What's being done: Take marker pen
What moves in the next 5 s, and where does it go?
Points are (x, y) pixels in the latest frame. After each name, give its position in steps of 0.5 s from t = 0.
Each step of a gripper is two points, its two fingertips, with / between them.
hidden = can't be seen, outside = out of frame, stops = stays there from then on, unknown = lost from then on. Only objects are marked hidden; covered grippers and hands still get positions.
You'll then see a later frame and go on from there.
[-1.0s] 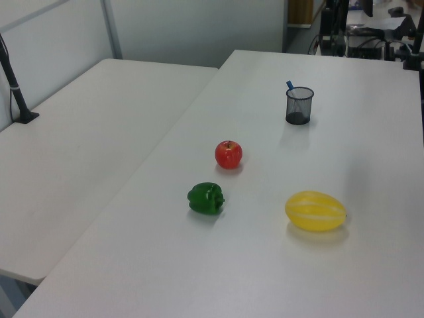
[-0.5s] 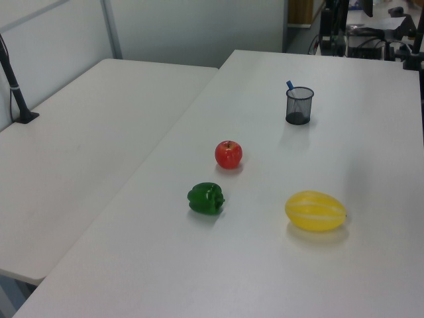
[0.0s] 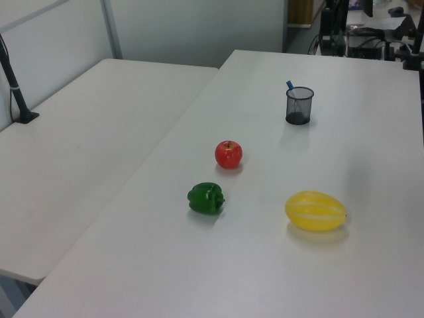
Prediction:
blue and white marker pen: (297, 99) (297, 99) (297, 99) (297, 99) (297, 99) (297, 99) (297, 99) (297, 99) (297, 99) (296, 98) (295, 82)
gripper: (334, 35)/(326, 48) (342, 28)/(333, 40) (327, 33)/(316, 45) (310, 47)/(299, 58) (303, 60)/(292, 73) (297, 73)/(287, 85) (295, 77)/(284, 86) (294, 84)/(286, 89) (291, 86)/(287, 88) (290, 84)/(287, 86) (288, 69)/(285, 71)

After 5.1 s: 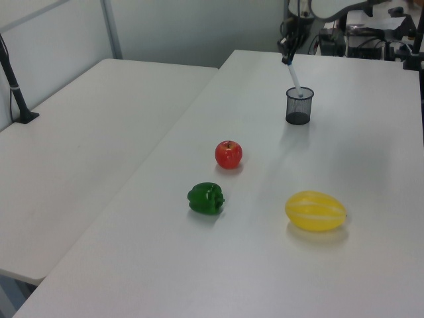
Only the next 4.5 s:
blue and white marker pen: (294, 77) (293, 54) (280, 76) (292, 104) (305, 124) (307, 143) (302, 155) (299, 169) stops
gripper: (288, 62)/(284, 64) (288, 37)/(284, 38) (272, 60)/(269, 61) (278, 91)/(275, 94) (290, 110)/(288, 114) (292, 132)/(290, 135) (287, 141)/(284, 145) (289, 134)/(281, 147) (287, 121)/(277, 137) (306, 72)/(299, 89)

